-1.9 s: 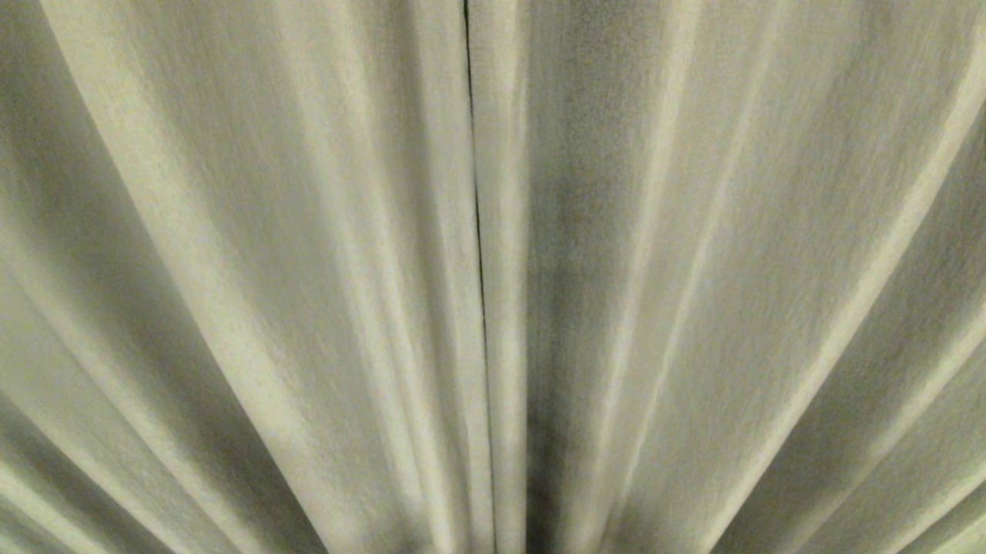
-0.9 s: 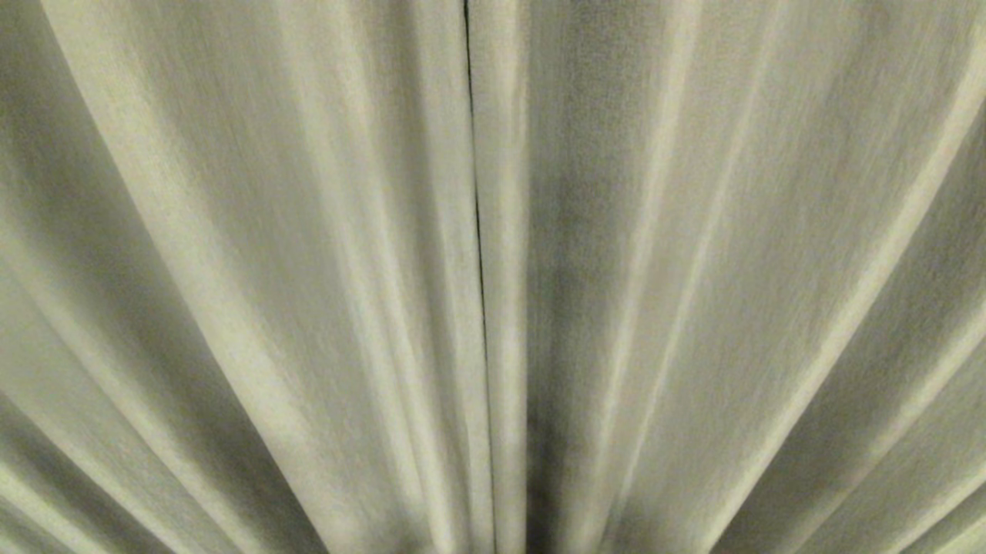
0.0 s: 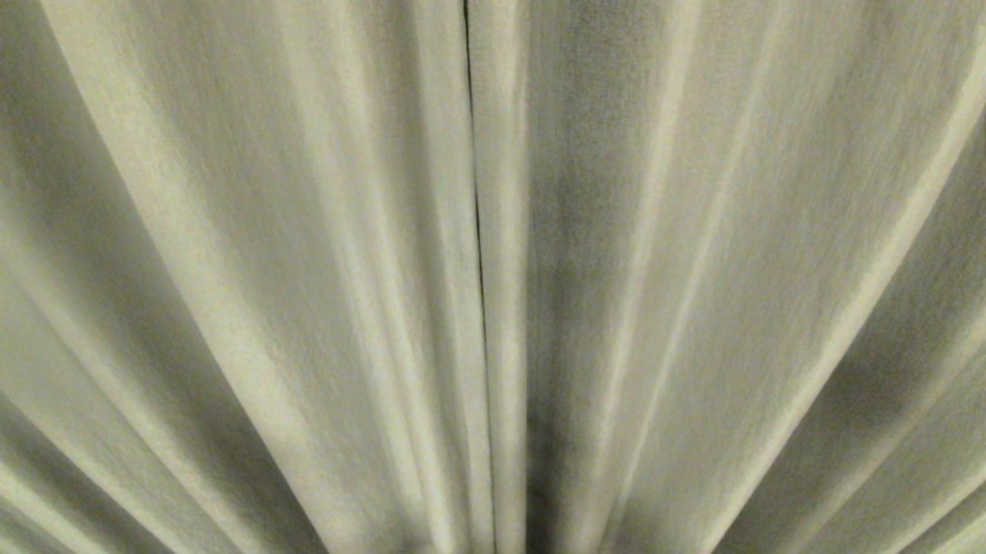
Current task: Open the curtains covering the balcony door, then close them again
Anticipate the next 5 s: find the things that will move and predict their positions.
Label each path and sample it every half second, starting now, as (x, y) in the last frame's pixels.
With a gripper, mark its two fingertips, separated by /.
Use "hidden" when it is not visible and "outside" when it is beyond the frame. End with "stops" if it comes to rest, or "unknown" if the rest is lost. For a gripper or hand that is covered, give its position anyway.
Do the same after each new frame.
beige heavy curtain panel: (240, 277) (240, 277) (240, 277) (239, 277) (239, 277) (243, 277) (248, 277) (251, 277) (249, 278) (228, 284) (192, 295)
beige heavy curtain panel: (733, 274) (733, 274) (733, 274) (731, 274) (730, 274) (736, 274) (743, 274) (753, 273) (779, 276) (803, 283) (807, 288)
white sheer curtain panel: hidden hidden hidden hidden hidden hidden hidden (516, 277) (535, 265) (547, 256) (540, 250)
robot's right gripper: outside outside (872, 155)/(953, 139) (789, 97)/(875, 82) (800, 83)/(838, 77) (864, 68)/(868, 67) (970, 49)/(975, 49) outside outside outside outside

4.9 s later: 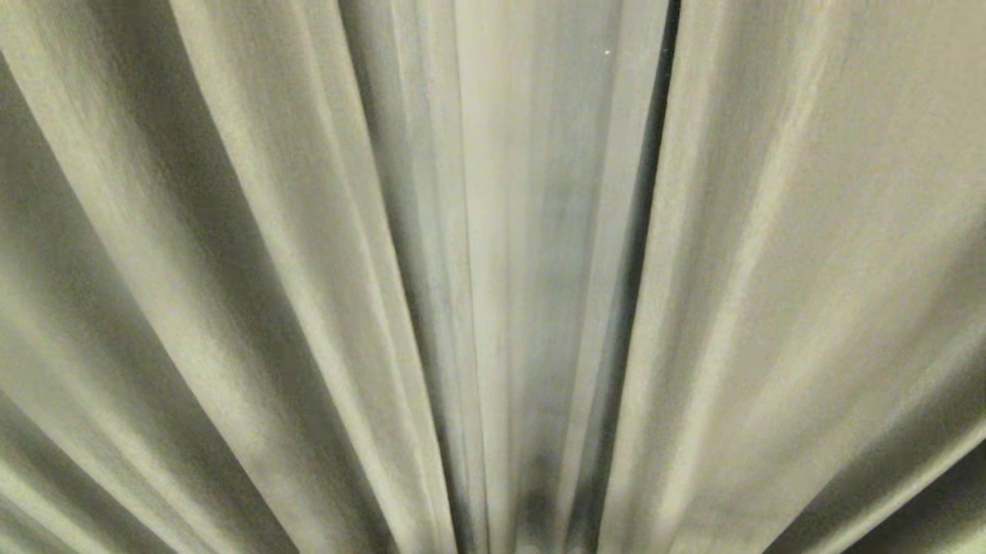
beige heavy curtain panel: (202, 291) (165, 306) (135, 326) (107, 373) (90, 420) (76, 455) (66, 473) (57, 491) (50, 507) (44, 514) (39, 519)
beige heavy curtain panel: (813, 288) (788, 288) (794, 292) (833, 311) (873, 348) (899, 401) (911, 452) (924, 485) (937, 507) (940, 512) (943, 516)
white sheer curtain panel: (413, 215) (382, 223) (347, 225) (292, 225) (264, 236) (250, 245) (244, 252) (239, 260) (234, 269) stops
white sheer curtain panel: (547, 254) (523, 241) (535, 236) (581, 234) (631, 235) (675, 241) (694, 246) (699, 249) (705, 255) (708, 257) (711, 260)
robot's right gripper: outside outside outside outside outside outside (963, 406)/outside outside outside outside outside

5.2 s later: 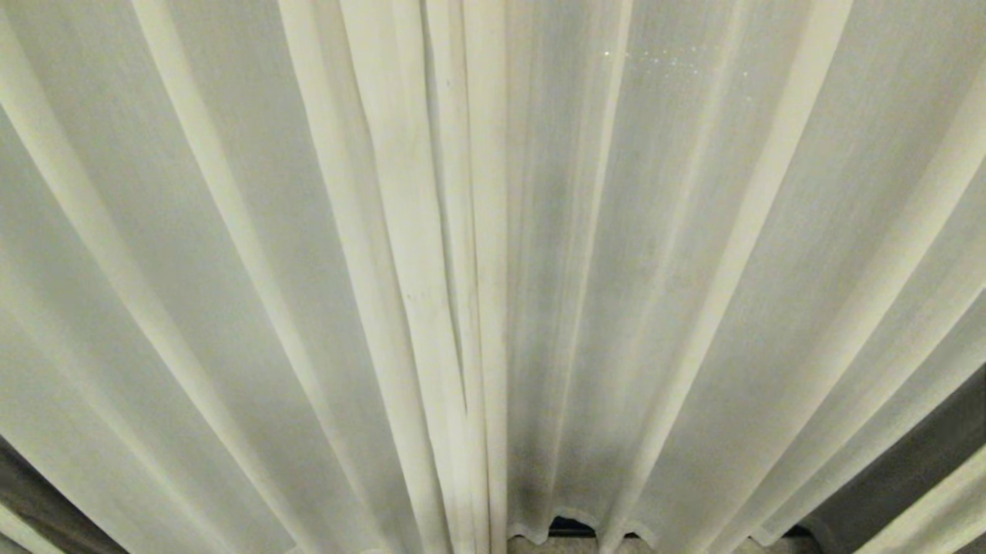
beige heavy curtain panel: (37, 520) (32, 528) (25, 534) stops
beige heavy curtain panel: (944, 517) (961, 532) (974, 545) hidden hidden hidden hidden hidden hidden hidden hidden
robot's left gripper: outside outside outside outside outside outside outside outside/(78, 506) (34, 331)/(119, 390) (118, 289)/(207, 329) (200, 216)/(293, 246)

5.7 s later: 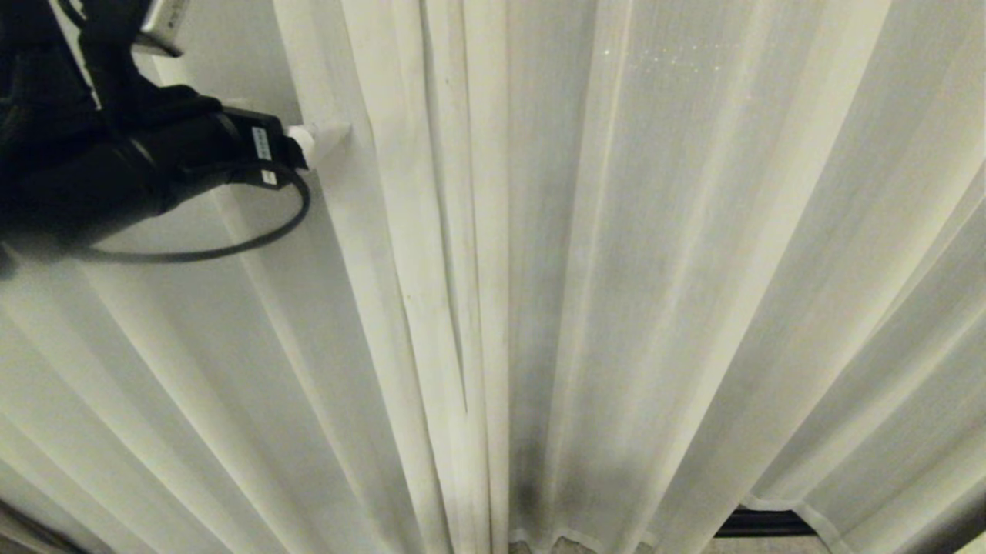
white sheer curtain panel: (716, 269) (716, 269) (716, 269) (716, 269) (716, 269) (716, 269) (714, 269) (712, 269) (718, 270) (738, 272) (758, 274)
robot's left gripper: (253, 121)/(349, 136) (289, 102)/(376, 114) (294, 88)/(378, 102) (326, 73)/(411, 83) (342, 79)/(405, 87) (362, 78)/(364, 78) (308, 54)/(311, 55) (254, 78)/(257, 78) (211, 69)/(215, 69) (209, 70)/(212, 70) (193, 70)/(196, 70)

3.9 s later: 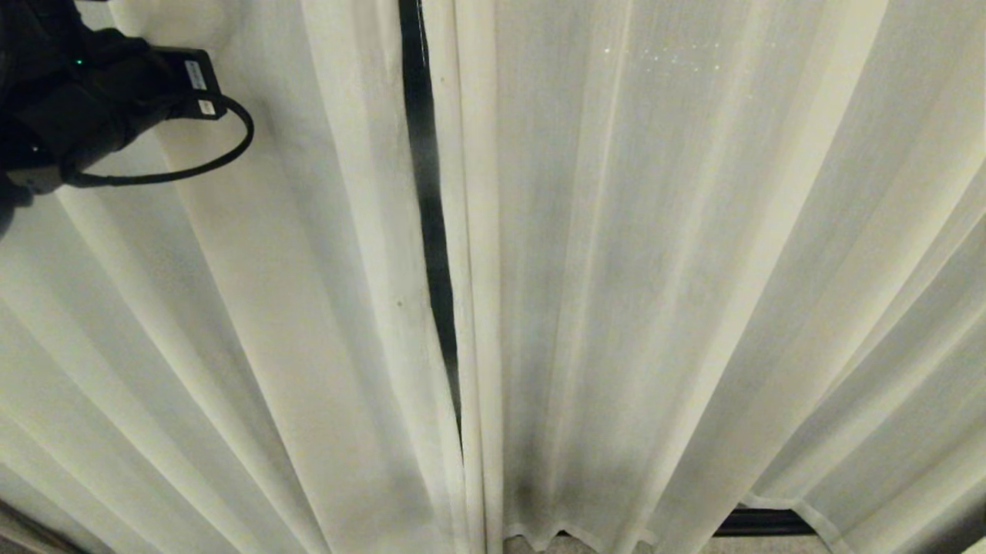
beige heavy curtain panel: (28, 536) (30, 533) (32, 531) (36, 527) (45, 519) (56, 507) (65, 496) (75, 480) (82, 470) (81, 467) (74, 471)
white sheer curtain panel: (217, 280) (229, 277) (241, 275) (251, 272) (249, 269) (242, 268) (243, 264) (246, 260) (234, 259) (227, 256) (202, 261)
white sheer curtain panel: (715, 269) (735, 271) (756, 274) (780, 278) (811, 287) (843, 303) (872, 327) (896, 378) (903, 412) stops
robot's left gripper: (214, 69)/(217, 69) (209, 70)/(212, 70) (195, 70)/(199, 70) (185, 69)/(189, 69) (176, 69)/(179, 69) (162, 69)/(165, 69) (155, 69)/(158, 69) (154, 70)/(158, 70) (158, 79)/(162, 78) (130, 78)/(133, 78) (57, 73)/(60, 73)

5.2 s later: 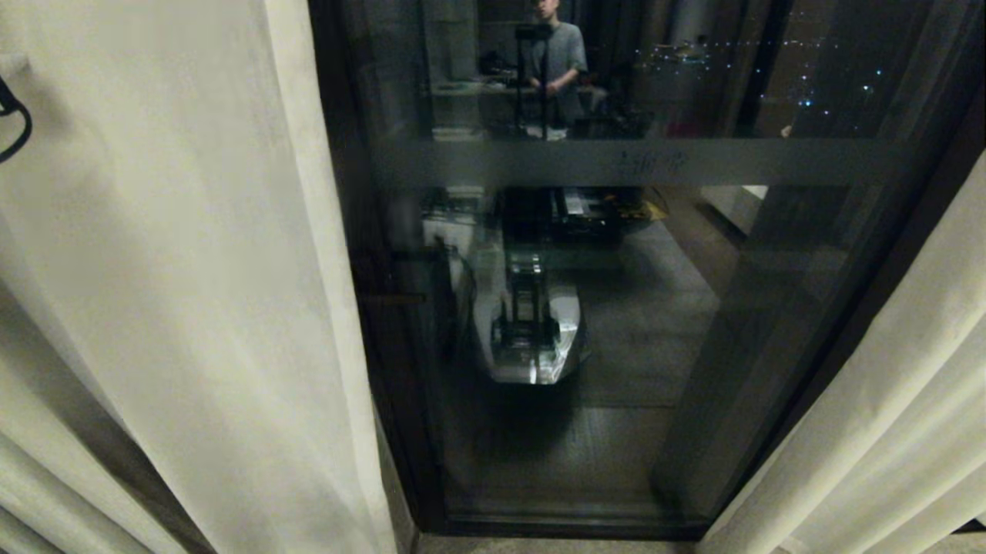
beige heavy curtain panel: (71, 474) (58, 493) (43, 509) (38, 515) (40, 512) (47, 505) (52, 500) stops
white sheer curtain panel: (188, 265) (139, 294) (113, 342) (104, 362) (105, 361) (107, 355) (107, 351) (106, 352) (107, 345) (110, 336) (116, 329)
robot's left gripper: (26, 71)/(29, 70) outside outside outside outside outside outside outside outside outside (23, 72)/(25, 71)

